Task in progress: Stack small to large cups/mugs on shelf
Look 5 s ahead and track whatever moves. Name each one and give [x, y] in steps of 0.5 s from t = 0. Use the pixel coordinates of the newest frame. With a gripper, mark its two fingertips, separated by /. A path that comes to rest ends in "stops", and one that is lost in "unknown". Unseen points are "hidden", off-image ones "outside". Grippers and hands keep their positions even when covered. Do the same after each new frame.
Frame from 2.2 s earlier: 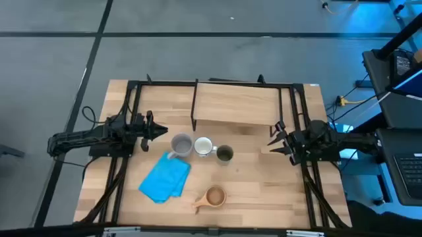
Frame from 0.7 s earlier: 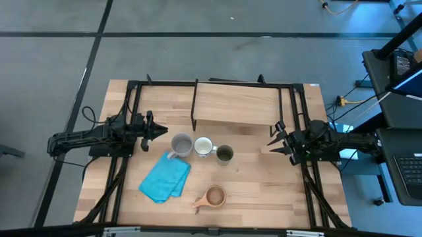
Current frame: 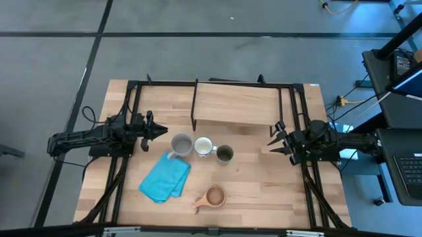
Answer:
robot's left gripper: [168, 130]/[168, 131] [168, 130]/[168, 131] [168, 130]/[168, 131] [167, 128]/[167, 129] [149, 102]/[148, 103] [153, 107]/[153, 109] [159, 115]/[159, 116] [157, 105]/[158, 106] [158, 106]/[158, 107] [160, 113]/[160, 114] [160, 115]/[160, 116]
robot's right gripper: [270, 151]/[268, 145] [270, 151]/[268, 145] [270, 150]/[268, 145] [272, 143]/[270, 137] [305, 104]/[303, 100] [268, 103]/[267, 99] [243, 95]/[244, 91] [231, 95]/[231, 91] [221, 99]/[223, 95] [230, 117]/[234, 114] [231, 140]/[235, 136]

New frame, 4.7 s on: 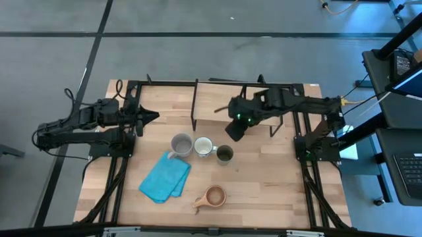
tall olive-grey cup: [224, 155] [224, 155] [224, 155] [224, 155] [224, 155] [225, 154] [225, 154] [227, 150] [230, 144] hidden [241, 86]
robot's right gripper: [235, 126]/[239, 123] [229, 147]/[233, 144] [234, 148]/[239, 146] [231, 150]/[236, 148] [230, 154]/[234, 152] [229, 152]/[234, 150] [232, 149]/[233, 149] [234, 148]/[234, 148] [236, 132]/[236, 132] [241, 100]/[241, 100] [254, 83]/[254, 83]

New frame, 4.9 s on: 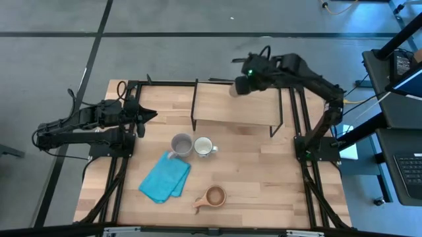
tall olive-grey cup: [239, 88] [251, 80] [266, 91] [268, 98] stops
robot's left gripper: [158, 112]/[158, 114] [156, 110]/[157, 112] [155, 107]/[156, 109] [154, 104]/[155, 106] [154, 102]/[155, 103] [154, 101]/[155, 103] [153, 101]/[155, 102] [153, 101]/[154, 102] [153, 100]/[154, 101] stops
robot's right gripper: [251, 84]/[252, 84] [263, 75]/[263, 75] [280, 85]/[280, 85] [281, 92]/[281, 92] [282, 92]/[282, 92] [282, 92]/[282, 91] [282, 92]/[282, 92] [281, 92]/[283, 91] [281, 91]/[285, 90] [284, 98]/[287, 96] [267, 117]/[270, 115]

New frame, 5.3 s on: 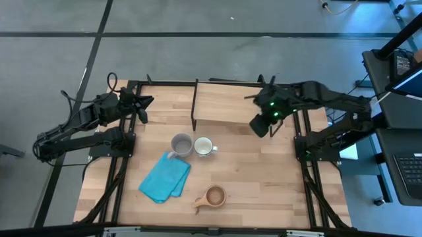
robot's right gripper: [251, 127]/[253, 124] [235, 136]/[238, 134] [214, 138]/[217, 136] [209, 141]/[212, 140] [209, 141]/[211, 139] [209, 144]/[211, 142] stops

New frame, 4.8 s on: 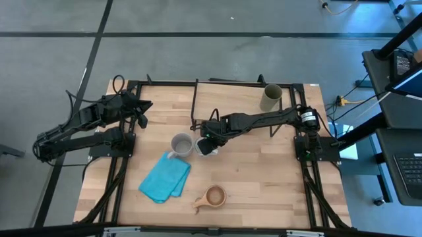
white patterned mug: [205, 146] [208, 146] [212, 147] [217, 141] [223, 124] [225, 108] [230, 102] [235, 100] [238, 98] stops
robot's right gripper: [210, 146]/[213, 144] [212, 145]/[213, 145] [212, 143]/[213, 142] [221, 136]/[221, 135] [228, 117]/[228, 117] [232, 100]/[233, 100] [237, 93]/[237, 93] [243, 83]/[243, 82] [244, 90]/[245, 90] stops

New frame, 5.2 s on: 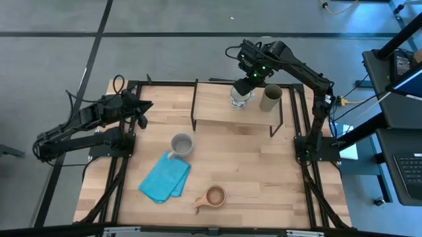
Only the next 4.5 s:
robot's left gripper: [153, 103]/[154, 104] [153, 103]/[154, 104] [153, 103]/[154, 104] [165, 96]/[166, 98] [199, 98]/[199, 100] [219, 100]/[219, 102] [225, 102]/[225, 102] [228, 102]/[228, 102] [230, 100]/[230, 100] [232, 102]/[232, 102]
robot's right gripper: [245, 90]/[248, 89] [247, 89]/[249, 88] [231, 90]/[233, 88] [210, 89]/[212, 87] [218, 87]/[220, 85] [231, 83]/[234, 80] [236, 79]/[239, 76] stops

